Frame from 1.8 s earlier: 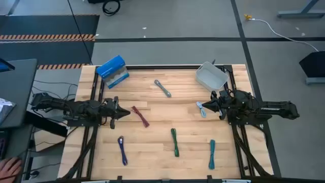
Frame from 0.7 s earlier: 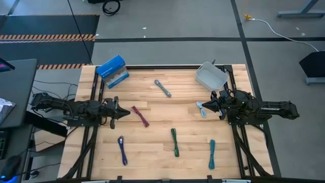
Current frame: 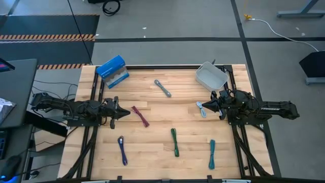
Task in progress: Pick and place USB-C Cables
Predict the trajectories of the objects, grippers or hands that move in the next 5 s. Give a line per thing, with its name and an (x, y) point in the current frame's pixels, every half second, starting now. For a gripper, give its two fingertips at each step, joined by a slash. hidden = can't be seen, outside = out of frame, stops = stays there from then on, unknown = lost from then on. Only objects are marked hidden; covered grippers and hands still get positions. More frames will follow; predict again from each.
robot's left gripper: (130, 113)/(130, 114) (130, 113)/(130, 114) (130, 112)/(130, 113) (118, 93)/(117, 93) (122, 85)/(122, 86) (123, 72)/(123, 73) (127, 69)/(127, 69) (133, 85)/(135, 87) (122, 94)/(126, 96) (122, 101)/(126, 102) (122, 106)/(127, 107)
robot's right gripper: (202, 105)/(202, 105) (202, 105)/(202, 105) (202, 105)/(202, 105) (204, 95)/(204, 95) (213, 77)/(212, 77) (181, 69)/(181, 68) (173, 58)/(173, 58) (166, 84)/(166, 83) (186, 93)/(188, 90) (169, 92)/(173, 88) (165, 96)/(168, 92)

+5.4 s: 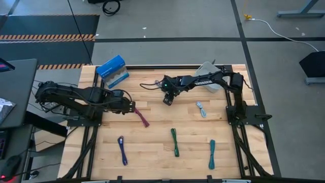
gray coiled cable: (163, 88) (176, 83) (189, 79) (203, 76) (211, 75) hidden hidden (209, 81) stops
light blue coiled cable: (201, 109) (201, 109) (201, 109) (201, 109) (201, 109) (201, 109) (201, 109) (201, 109) (201, 109) (202, 109) (199, 98)
robot's left gripper: (126, 109)/(130, 109) (126, 113)/(130, 114) (130, 111)/(134, 112) (137, 110)/(140, 112) (140, 108)/(144, 109) (142, 108)/(145, 109) (142, 106)/(145, 107) (136, 103)/(139, 104) stops
robot's right gripper: (166, 98)/(169, 93) (175, 97)/(175, 97) (203, 77)/(203, 77) (219, 75)/(219, 75) (218, 77)/(218, 76) (212, 81)/(216, 77) (202, 92)/(207, 89) (204, 109)/(208, 106) (199, 111)/(203, 108) (200, 111)/(204, 109) (197, 99)/(197, 99)

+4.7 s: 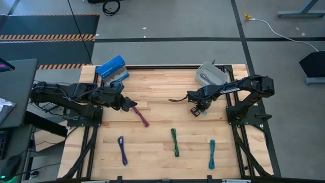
light blue coiled cable: (202, 108) (200, 92) (209, 80) (211, 79) (211, 80) (211, 80) hidden (211, 80) stops
robot's left gripper: (135, 103)/(137, 104) (135, 103)/(137, 104) (135, 103)/(137, 104) (134, 102)/(137, 104) (135, 102)/(137, 103) (138, 98)/(140, 100) (140, 94)/(141, 97) (134, 103)/(135, 108) (126, 108)/(128, 112) stops
robot's right gripper: (201, 109)/(201, 109) (200, 88)/(200, 87) (211, 73)/(212, 72) (209, 73)/(212, 71) (205, 76)/(210, 72) (195, 80)/(199, 78) (195, 93)/(199, 89) (186, 112)/(190, 108) (195, 136)/(202, 133) (209, 153)/(215, 149) (209, 158)/(216, 157)

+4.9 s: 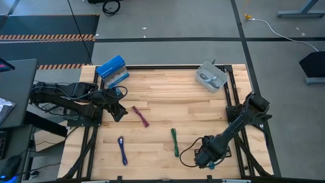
teal coiled cable: (212, 155) (211, 153) (207, 149) (203, 143) (193, 121) (203, 96) (209, 82) (212, 77) (213, 75) (211, 77) (209, 80)
robot's left gripper: (126, 110)/(128, 113) (125, 115)/(127, 118) (126, 116)/(128, 119) (128, 116)/(130, 119) (133, 114)/(134, 116) (138, 106)/(140, 108) (141, 99)/(142, 101) (141, 96)/(142, 98) (138, 83)/(140, 84) stops
robot's right gripper: (209, 158)/(216, 157) (210, 156)/(216, 156) (210, 155)/(212, 155) (202, 145)/(203, 145) (192, 121)/(193, 121) (203, 96)/(204, 95) (211, 81)/(211, 80) (211, 76)/(212, 76) (212, 74)/(212, 73) stops

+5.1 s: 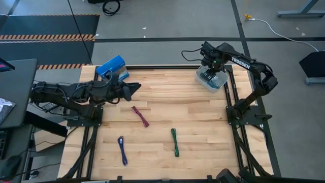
robot's left gripper: (139, 84)/(141, 85) (138, 91)/(140, 92) (133, 98)/(135, 100) (130, 100)/(132, 103) (127, 103)/(129, 106) (122, 107)/(124, 111) (127, 108)/(128, 113) (133, 106)/(133, 111) (133, 109)/(133, 114) (135, 111)/(136, 116) (132, 115)/(133, 119)
robot's right gripper: (211, 76)/(214, 73) (201, 77)/(205, 74) (192, 89)/(196, 86) (180, 102)/(184, 99) (174, 109)/(177, 106) (171, 112)/(174, 109) (175, 117)/(178, 114) (178, 121)/(180, 118) stops

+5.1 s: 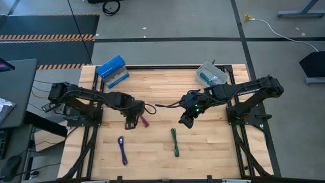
maroon coiled cable: (141, 116) (141, 116) (141, 116) (141, 116) (141, 116) (141, 116) (141, 116) (141, 116) (142, 116) (144, 115) (147, 109)
robot's left gripper: (135, 115)/(135, 119) (137, 116)/(138, 121) (136, 118)/(136, 123) (136, 119)/(137, 123) (136, 121)/(136, 121) (138, 115)/(140, 116) (135, 118)/(142, 116) (136, 119)/(142, 116) (136, 119)/(142, 116) (136, 118)/(141, 115) (142, 112)/(147, 108)
robot's right gripper: (179, 123)/(181, 119) (180, 125)/(182, 121) (180, 125)/(182, 122) (180, 126)/(182, 122) (181, 126)/(183, 123) (179, 122)/(181, 119) (180, 113)/(182, 110) (180, 108)/(182, 105) (181, 109)/(183, 106) stops

